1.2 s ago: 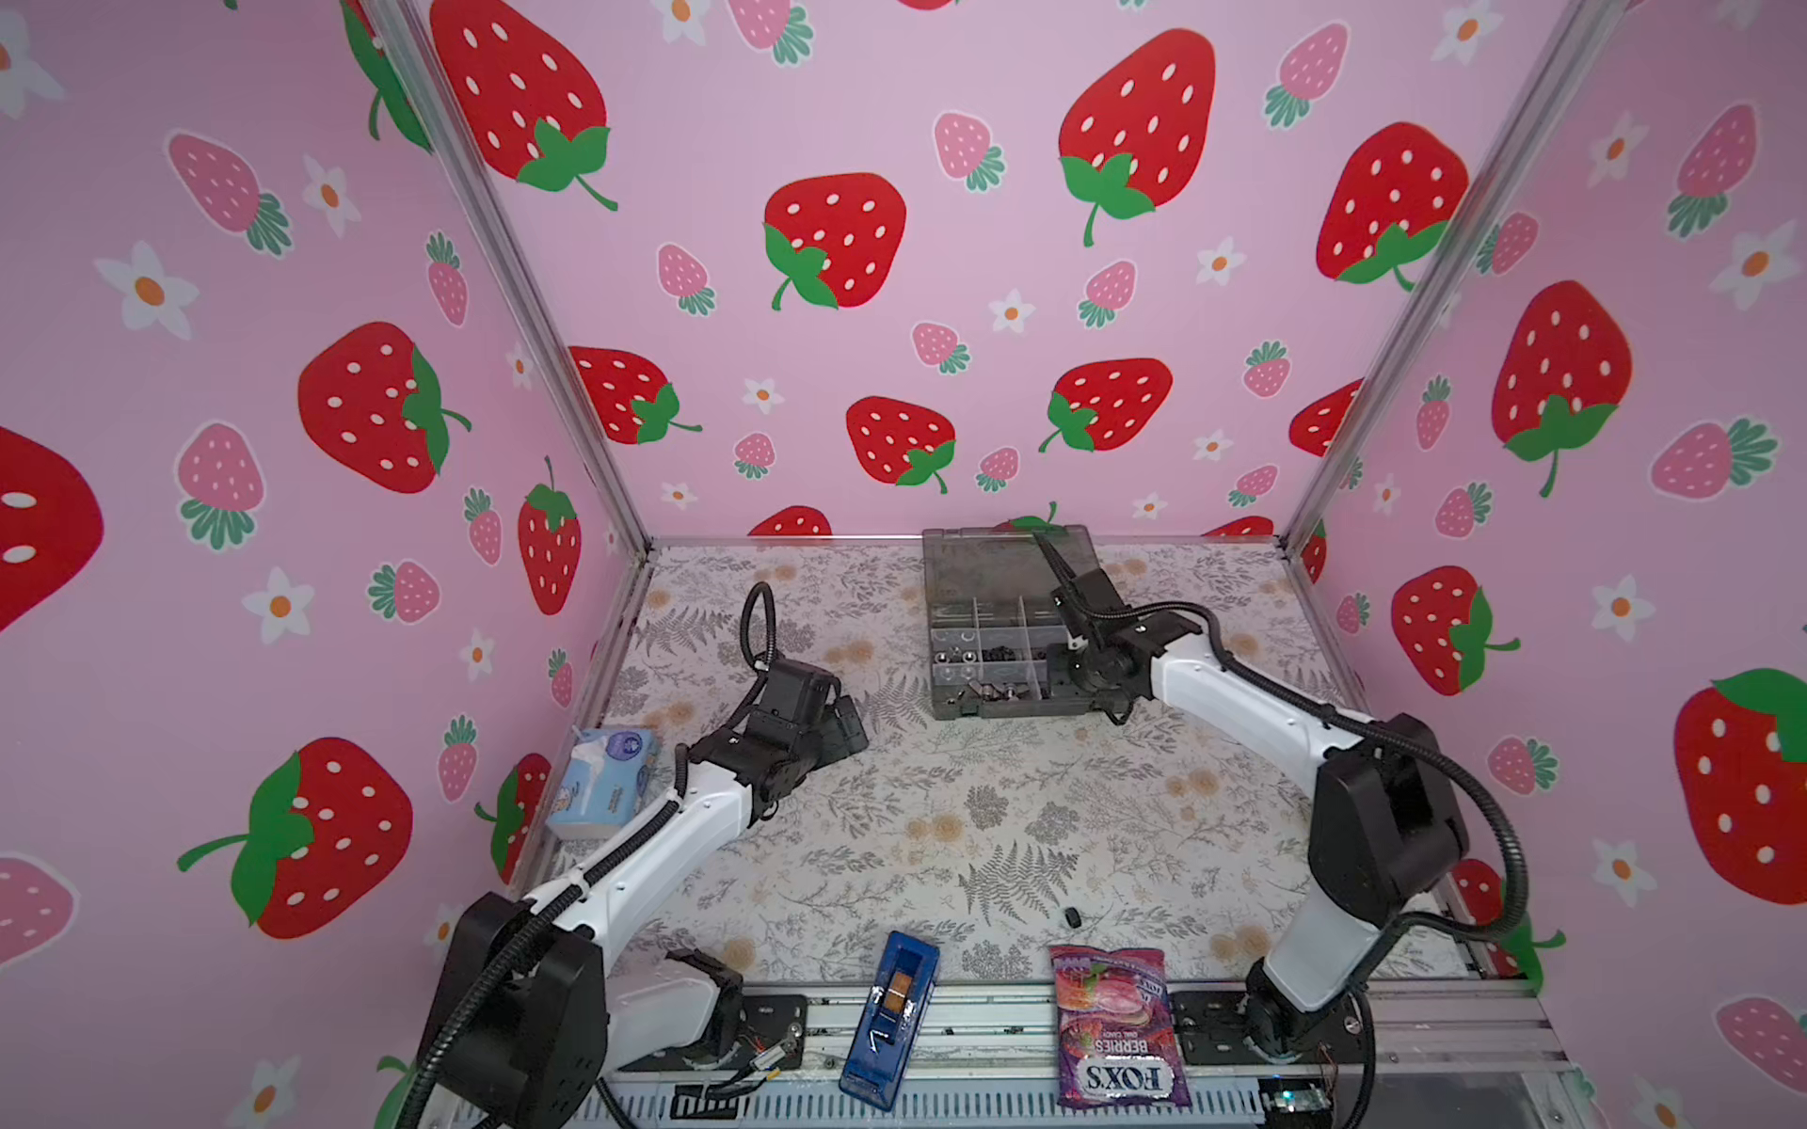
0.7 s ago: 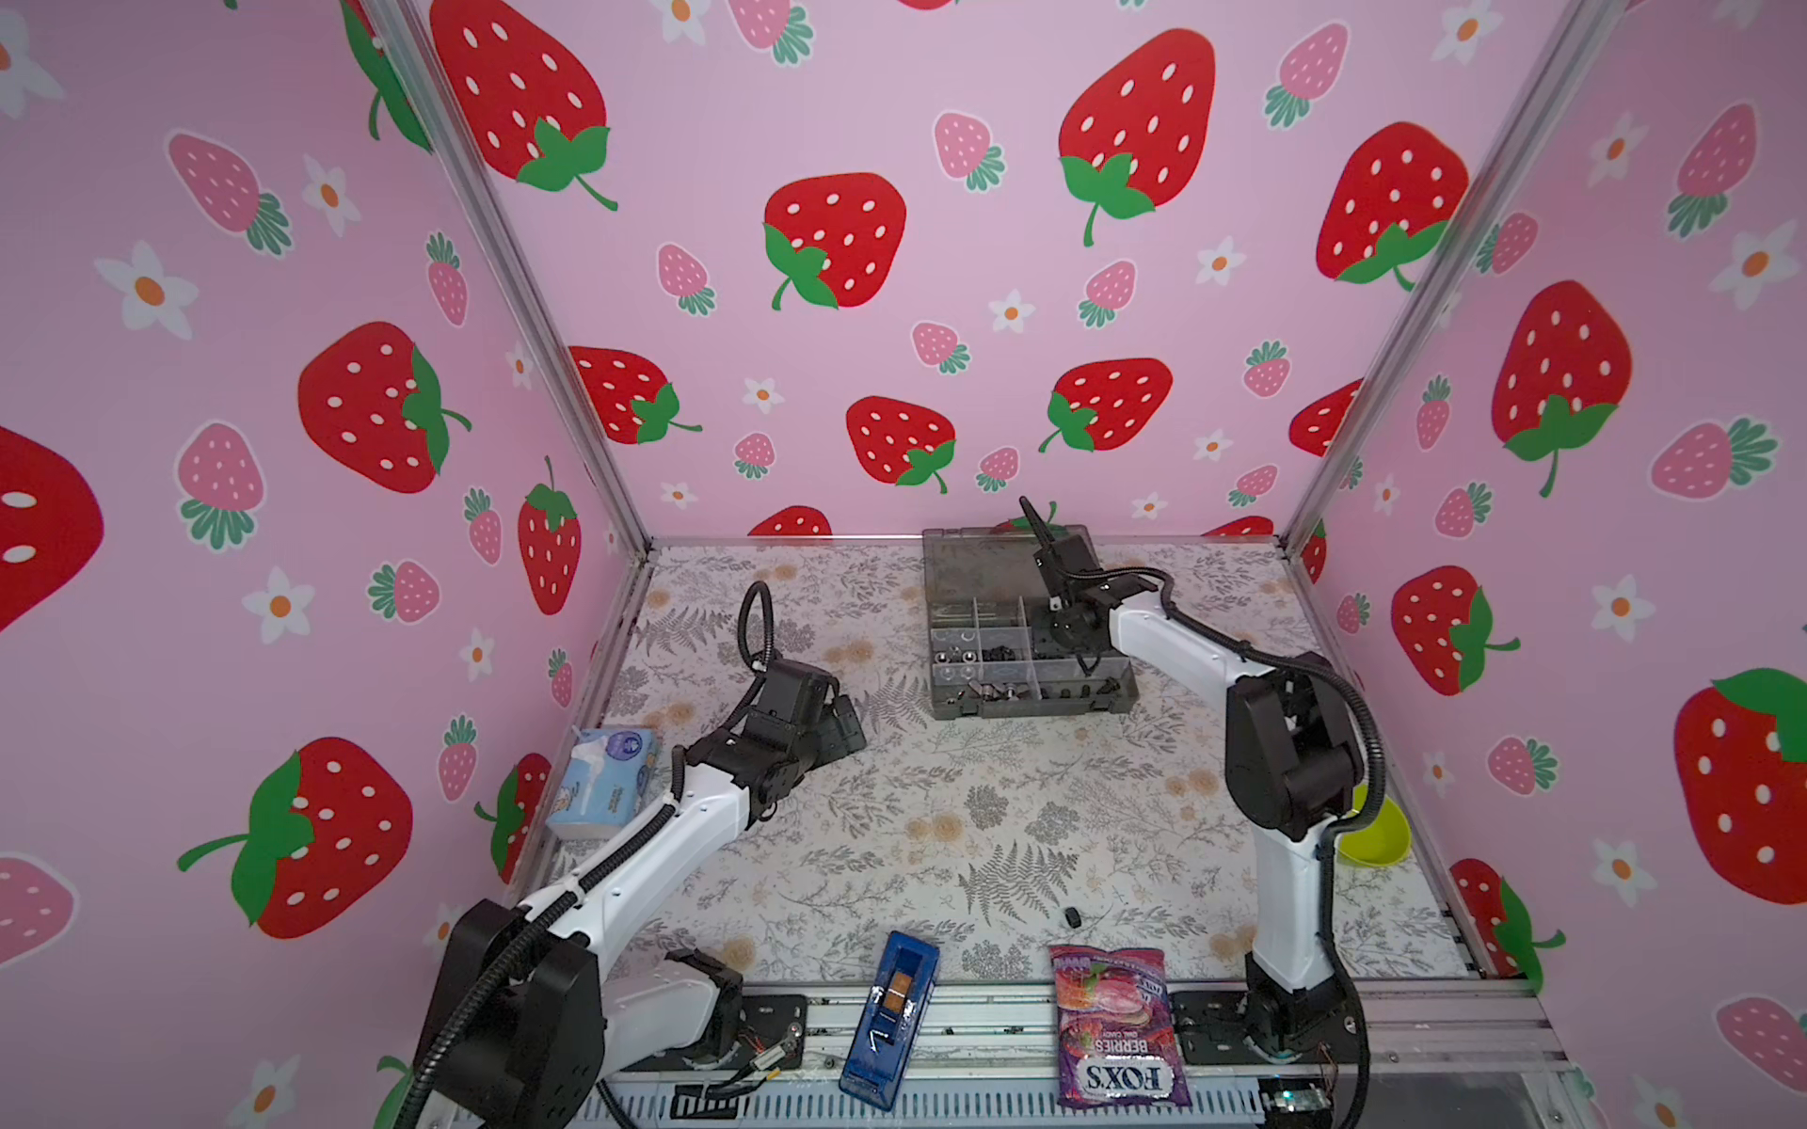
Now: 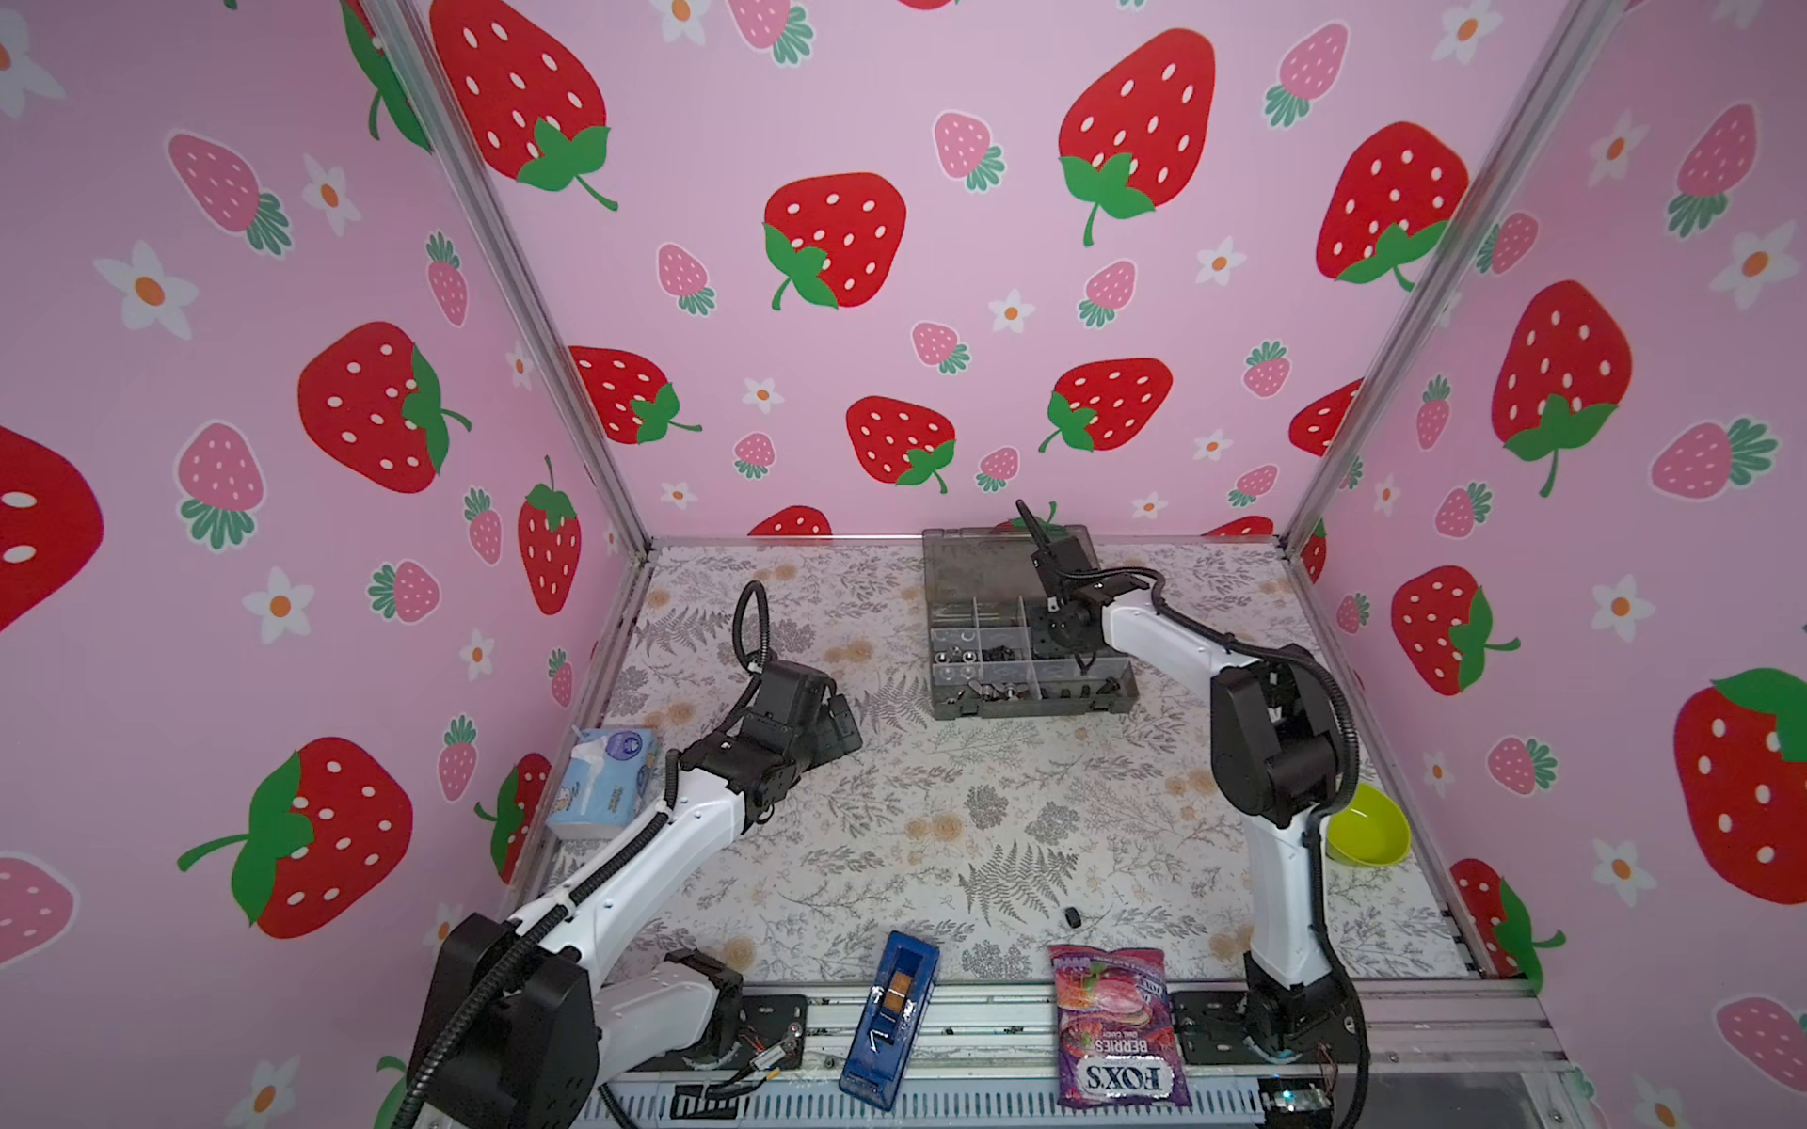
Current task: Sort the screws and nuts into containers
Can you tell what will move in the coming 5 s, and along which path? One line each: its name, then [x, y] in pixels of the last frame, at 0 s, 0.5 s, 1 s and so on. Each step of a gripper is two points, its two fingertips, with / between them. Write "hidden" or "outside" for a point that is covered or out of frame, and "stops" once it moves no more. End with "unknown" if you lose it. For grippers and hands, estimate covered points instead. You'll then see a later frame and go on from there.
robot's left gripper: [780, 745]/[846, 718] [777, 742]/[843, 715] [777, 743]/[843, 716] [776, 748]/[842, 719] [774, 752]/[840, 722] [775, 753]/[840, 723] [773, 757]/[839, 728] [767, 755]/[834, 727] [761, 759]/[829, 730] [755, 756]/[822, 725] [735, 756]/[804, 723]
robot's right gripper: [1044, 637]/[1069, 635] [1046, 642]/[1075, 640] [1059, 783]/[1090, 780] [1047, 898]/[1081, 891] [1061, 925]/[1091, 918] [1068, 917]/[1077, 914] [1059, 796]/[1068, 795] [1078, 648]/[1086, 649] [1052, 631]/[1059, 631] [1050, 637]/[1067, 638] [1052, 630]/[1075, 631]

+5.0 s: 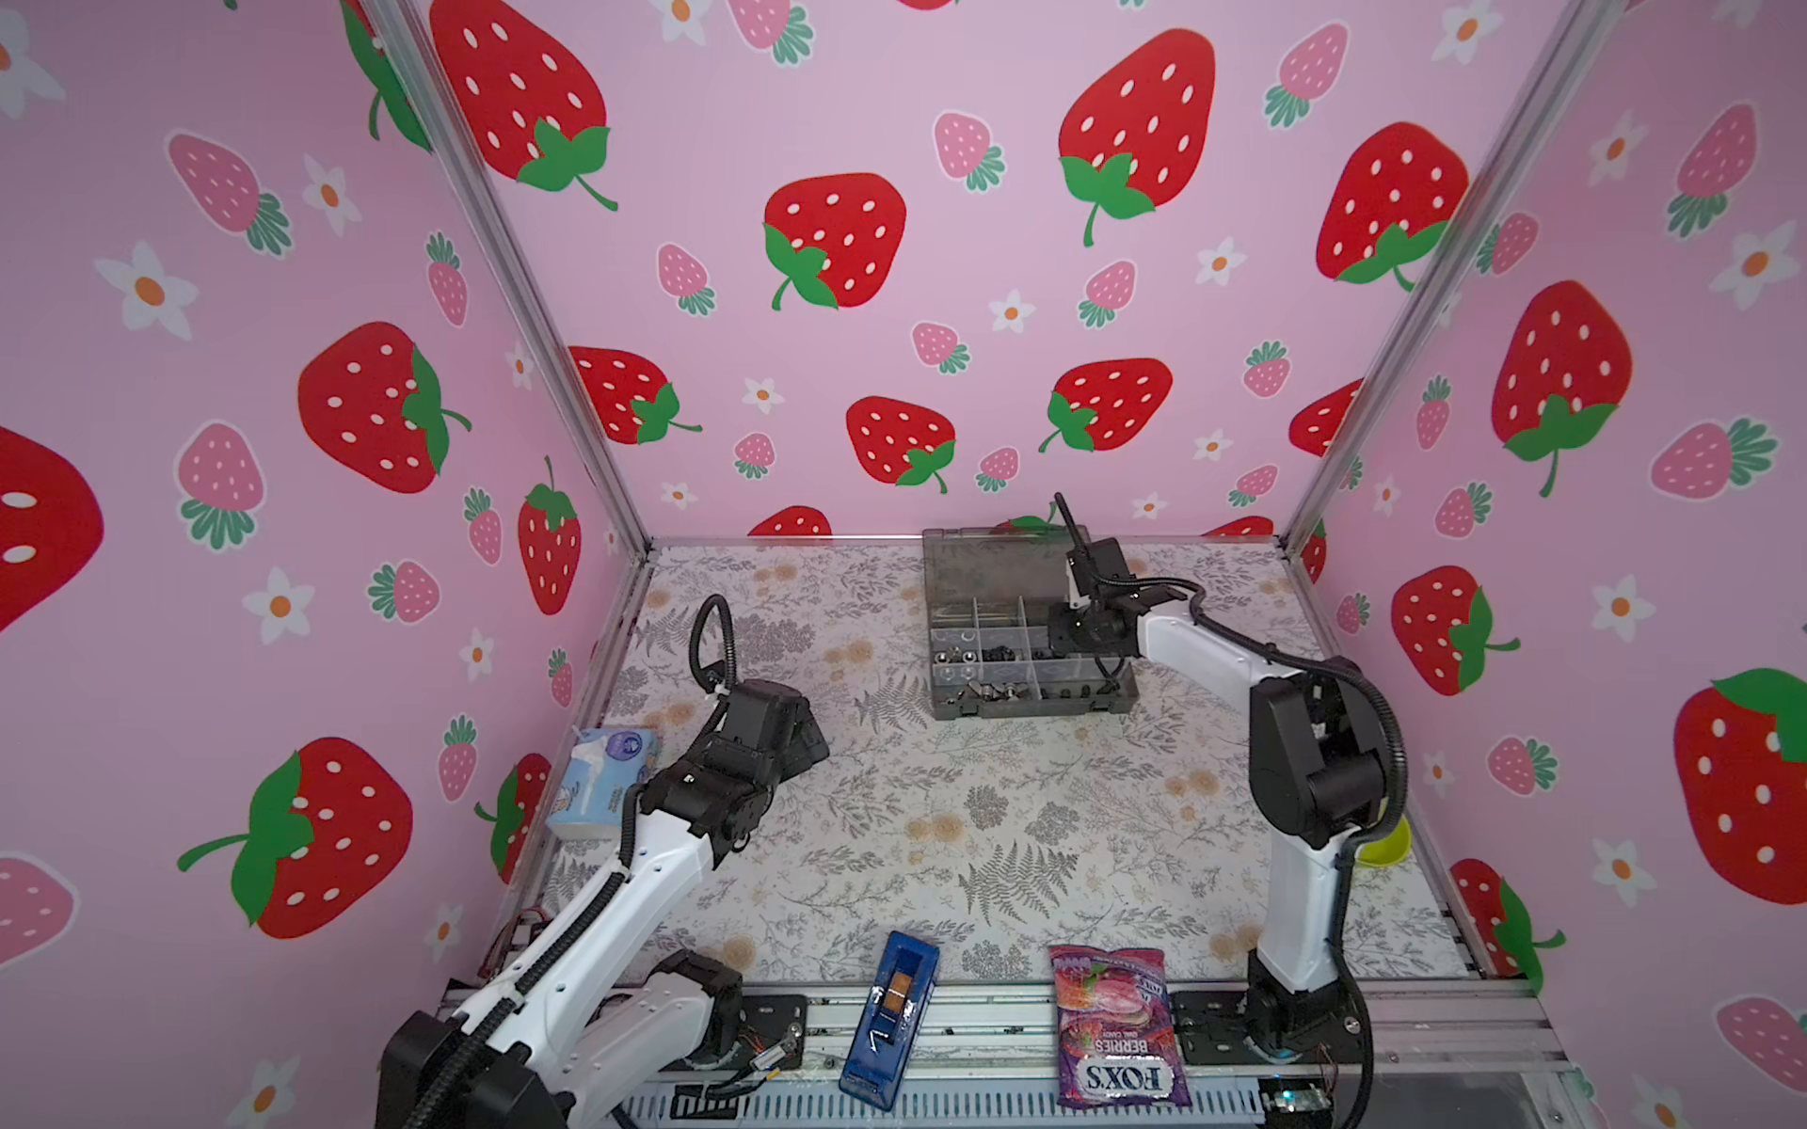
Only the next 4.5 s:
robot's left gripper: [735, 756]/[804, 723] [689, 759]/[762, 724] [654, 773]/[730, 736] [663, 754]/[737, 733] [683, 731]/[755, 718] [720, 712]/[788, 709] [737, 687]/[800, 690] stops
robot's right gripper: [1052, 630]/[1075, 631] [1097, 626]/[1165, 634] [1180, 659]/[1254, 680] [1206, 702]/[1283, 721] [1247, 714]/[1327, 741] [1250, 713]/[1331, 741] [1240, 710]/[1319, 734] [1222, 705]/[1298, 722] [1181, 682]/[1251, 678] [1175, 687]/[1243, 681]

